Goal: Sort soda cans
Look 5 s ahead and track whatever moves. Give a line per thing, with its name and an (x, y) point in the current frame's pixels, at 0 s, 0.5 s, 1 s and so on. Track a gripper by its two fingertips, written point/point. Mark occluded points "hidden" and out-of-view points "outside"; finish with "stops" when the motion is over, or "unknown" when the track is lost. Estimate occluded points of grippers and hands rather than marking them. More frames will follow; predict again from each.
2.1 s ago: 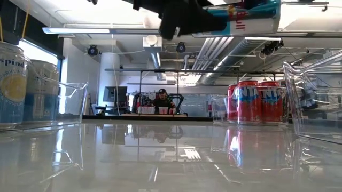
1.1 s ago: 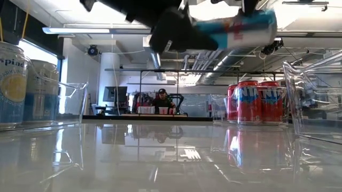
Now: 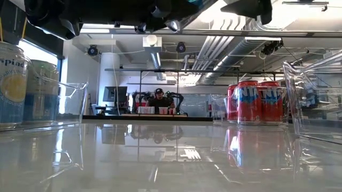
blue and silver Red Bull can: (196, 4) (196, 3) (199, 1) (234, 1) hidden hidden hidden hidden hidden hidden hidden
robot's left gripper: (186, 16)/(197, 9) (186, 16)/(197, 9) (188, 17)/(200, 10) (181, 36)/(195, 37) (180, 35)/(195, 35) (180, 35)/(195, 35) (180, 35)/(195, 35) (179, 36)/(194, 35) (179, 36)/(194, 35) (193, 13)/(206, 9) outside
robot's right gripper: outside/(220, 10) outside/(211, 7) outside outside outside outside outside outside outside outside outside

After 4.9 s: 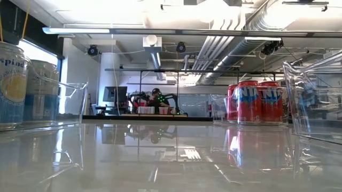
blue and silver Red Bull can: hidden hidden hidden hidden hidden hidden hidden hidden hidden (164, 42) (170, 80)
robot's left gripper: outside outside outside outside outside outside outside outside outside (165, 32)/(158, 13) (176, 65)/(165, 54)

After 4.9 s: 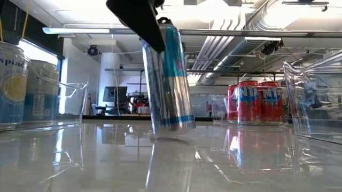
blue and silver Red Bull can: (168, 80) (179, 81) (180, 77) (181, 74) (182, 70) hidden hidden hidden hidden hidden hidden
robot's left gripper: (173, 62)/(163, 51) (180, 58)/(166, 37) (133, 47)/(118, 37) (115, 55)/(103, 52) (116, 59)/(105, 57) (125, 48)/(119, 46) (131, 43)/(126, 42) stops
robot's right gripper: outside outside outside/(190, 14) (177, 27)/(169, 49) (166, 34)/(167, 47) outside outside outside outside outside outside

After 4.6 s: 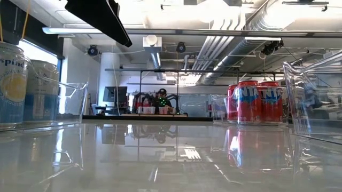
Spindrift lemon can: (6, 85) (6, 85) (6, 85) (6, 85) (10, 87) (23, 89) (65, 92) (116, 96) (139, 100) stops
Spindrift lemon can: (41, 92) (41, 92) (41, 92) (41, 92) (42, 92) (50, 93) (87, 96) (128, 99) (146, 101) hidden hidden
Spindrift lemon can: hidden hidden hidden hidden hidden hidden (22, 92) (83, 95) (114, 99) stops
clear plastic bin: (29, 95) (29, 95) (29, 95) (29, 95) (31, 95) (37, 96) (61, 98) (106, 100) (128, 102) stops
robot's left gripper: (132, 45)/(128, 43) (131, 46)/(127, 43) (113, 9)/outside outside outside outside (42, 96)/(42, 96) (106, 99)/(106, 99) (130, 102)/(130, 102) (134, 100)/(133, 101) (147, 88)/(146, 89)
robot's right gripper: outside outside outside outside outside outside outside outside outside/(244, 9) (262, 46)/(256, 46) (278, 87)/(269, 84)

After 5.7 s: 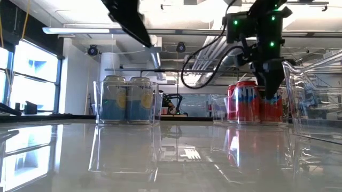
red Fanta can: (247, 102) (245, 102) (226, 101) (202, 101) (179, 100) (174, 100) stops
red Fanta can: (270, 102) (271, 102) (252, 101) (229, 101) (206, 100) (200, 100) stops
clear plastic bin: (250, 106) (255, 106) (239, 105) (216, 104) (194, 104) (189, 104) stops
robot's left gripper: (153, 48)/(151, 44) (86, 37)/(85, 35) (70, 31)/(69, 30) (52, 52)/(52, 52) (48, 64)/(48, 64) (48, 67)/(47, 66) (49, 67)/(48, 66) (52, 63)/(51, 61) (61, 54)/(60, 50) (65, 50)/(66, 46) (66, 49)/(67, 44)
robot's right gripper: (269, 99)/(264, 96) (256, 99)/(256, 99) (231, 98)/(231, 98) (192, 95)/(192, 95) (177, 94)/(177, 94) (175, 95)/(175, 94) (174, 87)/(172, 86) (201, 31)/(196, 36) outside outside outside

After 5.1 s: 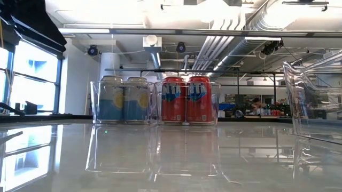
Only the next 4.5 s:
blue and silver Red Bull can: hidden hidden hidden hidden hidden (327, 77) (301, 84) (274, 91) (253, 96) (243, 98)
blue and silver Red Bull can: hidden hidden hidden hidden (329, 75) (304, 81) (282, 88) (260, 95) (243, 99) (235, 101)
blue and silver Red Bull can: hidden hidden hidden hidden hidden hidden hidden hidden (271, 97) (260, 99)
clear plastic bin: (326, 99) (326, 99) (326, 99) (321, 98) (308, 98) (295, 98) (283, 100) (270, 102) (259, 104) (251, 105)
robot's right gripper: outside outside outside outside outside outside outside (299, 85)/(299, 85) (264, 93)/(264, 93) (256, 95)/(256, 95)

